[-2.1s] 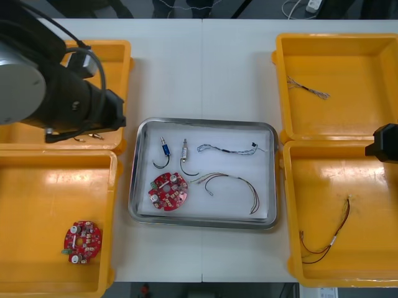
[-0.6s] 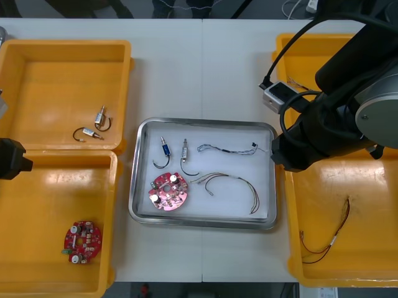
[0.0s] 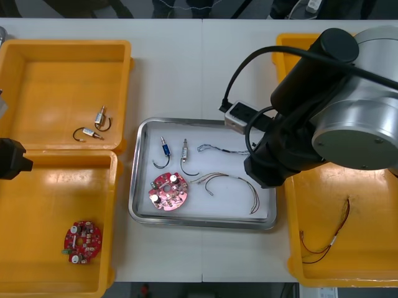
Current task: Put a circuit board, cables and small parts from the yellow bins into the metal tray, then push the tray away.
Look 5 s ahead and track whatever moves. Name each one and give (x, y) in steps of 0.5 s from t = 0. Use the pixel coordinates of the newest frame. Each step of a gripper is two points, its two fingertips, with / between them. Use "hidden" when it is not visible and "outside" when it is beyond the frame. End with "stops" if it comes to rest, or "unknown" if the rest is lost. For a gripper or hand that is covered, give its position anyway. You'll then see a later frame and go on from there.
metal tray: (204, 173) (204, 173) (204, 173) (204, 173) (204, 173) (204, 173) (206, 170) (204, 165) (201, 160) (203, 147) (205, 130)
robot's right gripper: (251, 174)/(265, 156) (223, 191)/(231, 168) (209, 209)/(214, 186) (209, 222)/(213, 200) (209, 234)/(211, 212) (208, 234)/(210, 212) (207, 222)/(208, 216) (207, 221)/(208, 215) (204, 215)/(204, 209) (209, 196)/(209, 191) (210, 174)/(211, 169)

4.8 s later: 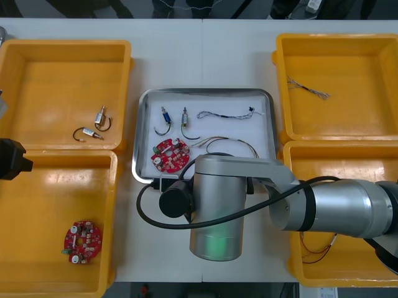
metal tray: (205, 137) (206, 119) (203, 105) (202, 91) (201, 78) (201, 69) (202, 67) (203, 64) stops
robot's right gripper: (210, 184)/(210, 179) (209, 164)/(209, 159) (206, 147)/(206, 143) (207, 131)/(207, 128) (205, 118)/(205, 115) (204, 107)/(204, 104) (206, 101)/(207, 98) (201, 112)/(205, 93) (193, 118)/(200, 97) (207, 123)/(223, 106) (225, 123)/(247, 118)

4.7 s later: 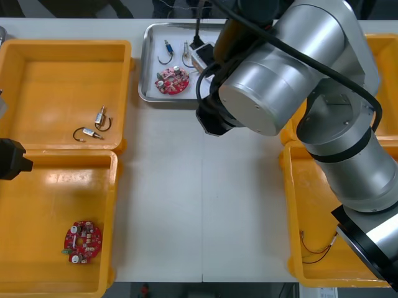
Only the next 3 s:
robot's right gripper: (210, 121)/(230, 109) (244, 131)/(266, 128) (299, 133)/(321, 135) (339, 138)/(362, 142) (364, 154)/(389, 157) (367, 157)/(392, 160) (368, 158)/(393, 159)

